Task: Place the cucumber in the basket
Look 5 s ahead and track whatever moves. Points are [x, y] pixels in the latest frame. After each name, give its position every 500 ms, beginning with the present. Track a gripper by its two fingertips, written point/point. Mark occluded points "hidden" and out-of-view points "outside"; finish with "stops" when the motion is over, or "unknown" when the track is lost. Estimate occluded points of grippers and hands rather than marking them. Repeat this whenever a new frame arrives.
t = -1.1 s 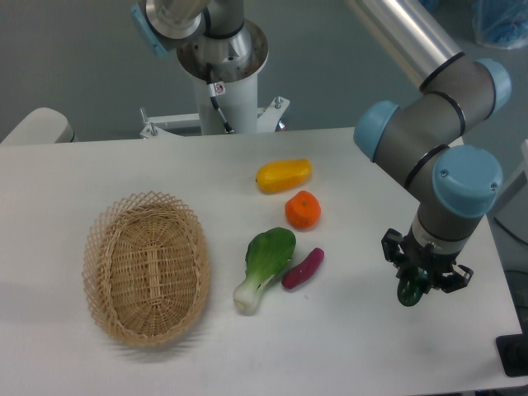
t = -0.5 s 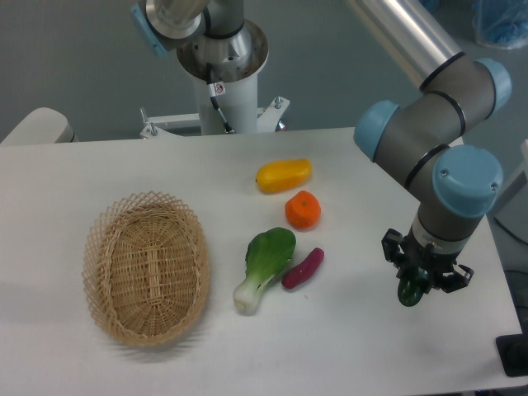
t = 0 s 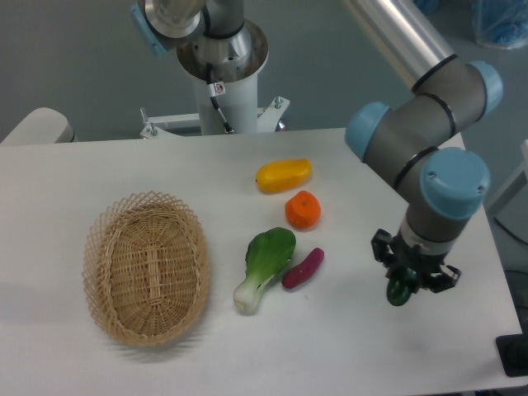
dark green cucumber: [412, 266] [358, 251] [304, 240] [251, 235] [199, 231] [167, 241] [149, 247] stops
gripper: [409, 286]/[391, 277] [352, 272]/[337, 262] [289, 258]/[276, 248] [230, 261]/[217, 250] [187, 253]/[175, 243] [166, 256]/[148, 242] [147, 272]/[119, 254] [150, 281]/[113, 257] [192, 283]/[154, 259] [283, 282]/[243, 256] [373, 270]/[333, 242]

